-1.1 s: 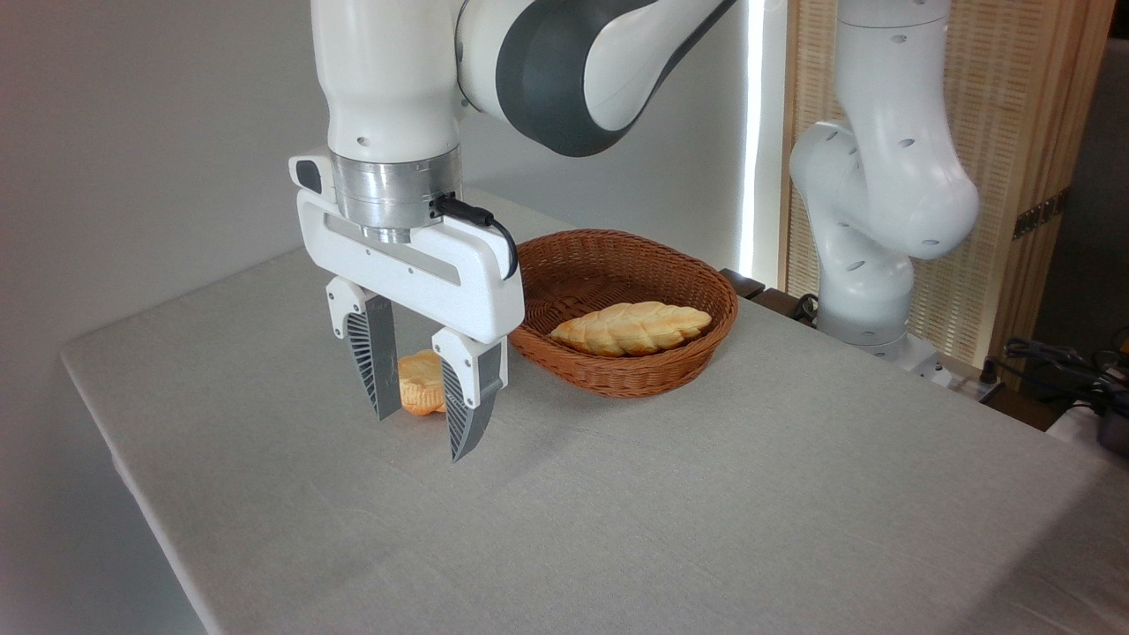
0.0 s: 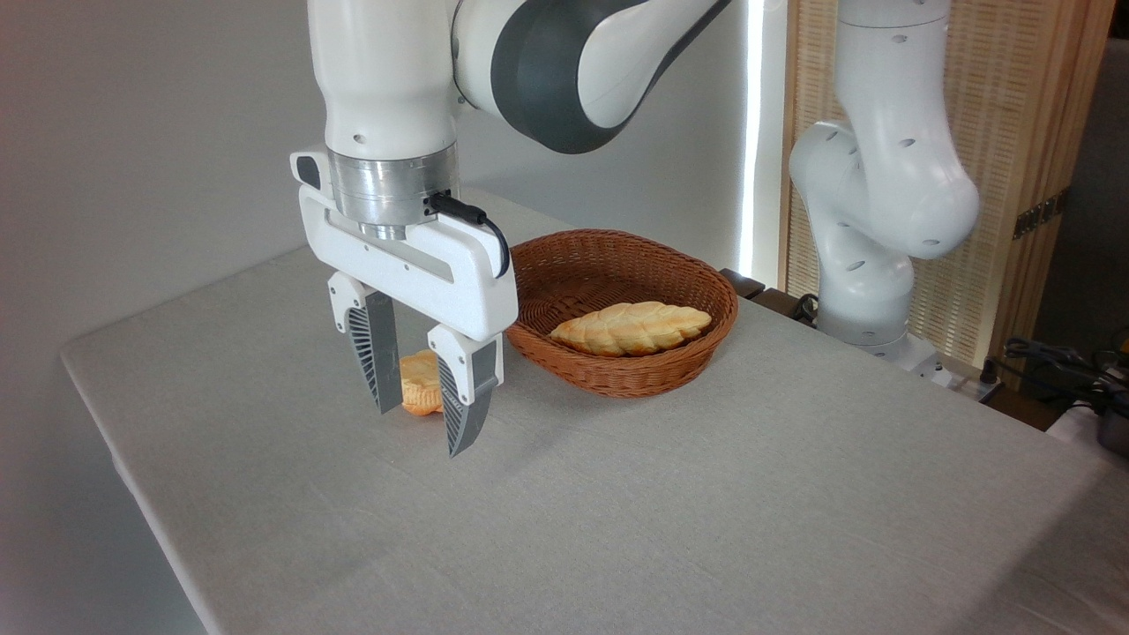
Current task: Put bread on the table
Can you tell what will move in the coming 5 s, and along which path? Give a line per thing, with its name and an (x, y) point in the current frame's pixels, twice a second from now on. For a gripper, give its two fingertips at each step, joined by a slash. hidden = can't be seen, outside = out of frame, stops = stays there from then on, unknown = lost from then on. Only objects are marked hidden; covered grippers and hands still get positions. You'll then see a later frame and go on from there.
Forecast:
long braided bread loaf: (630, 330) (630, 330) (630, 330) (630, 330) (630, 330) (630, 329) (630, 329) (620, 321) (595, 304) (570, 288) (478, 356)
robot gripper: (453, 457)/(385, 413) (472, 404)/(412, 363) (526, 321)/(489, 286) (585, 296)/(572, 255) (614, 319)/(605, 267) (621, 335)/(616, 285) (614, 346)/(614, 297) (600, 343)/(602, 299) (573, 319)/(576, 285) (547, 295)/(550, 270) (459, 362)/(462, 335)

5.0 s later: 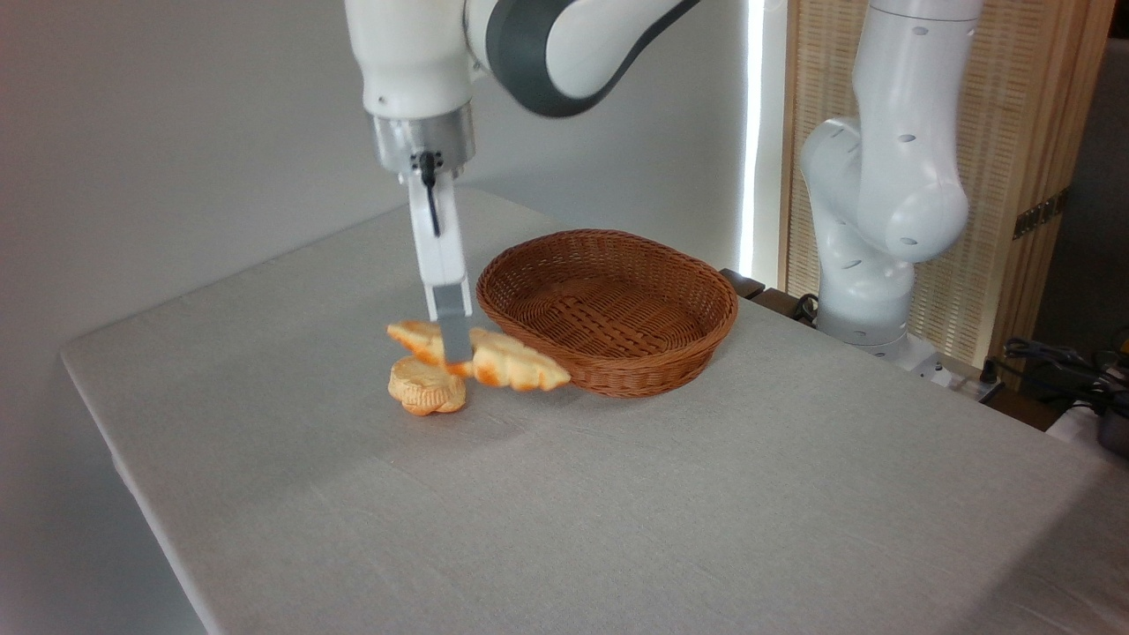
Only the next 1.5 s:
long braided bread loaf: (478, 356) (478, 404) (472, 419) (469, 429)
robot gripper: (459, 362)/(462, 335) (459, 413)/(462, 383) (451, 419)/(453, 376) (436, 416)/(407, 368)

